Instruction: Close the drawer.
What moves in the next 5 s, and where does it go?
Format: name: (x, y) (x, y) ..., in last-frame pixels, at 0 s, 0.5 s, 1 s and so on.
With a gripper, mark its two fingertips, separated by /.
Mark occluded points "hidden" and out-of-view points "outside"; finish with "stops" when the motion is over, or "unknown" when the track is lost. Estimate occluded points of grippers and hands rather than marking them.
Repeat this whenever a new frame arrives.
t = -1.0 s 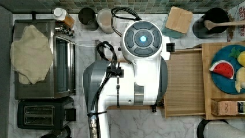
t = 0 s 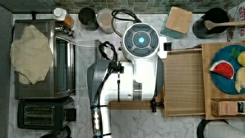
wooden drawer with black handle: (185, 82) (185, 82) (185, 82) (185, 82) (185, 82) (185, 82) (185, 82) (186, 82) (189, 82) (203, 81) (217, 80)
gripper: (136, 55)/(133, 52) (132, 60)/(129, 59) (131, 62)/(127, 61) (129, 62)/(126, 61) (134, 74)/(131, 74) (140, 71)/(137, 72) (149, 73)/(146, 74) (153, 76)/(150, 76) (156, 74)/(153, 75) (169, 74)/(166, 75) (185, 74)/(182, 74)

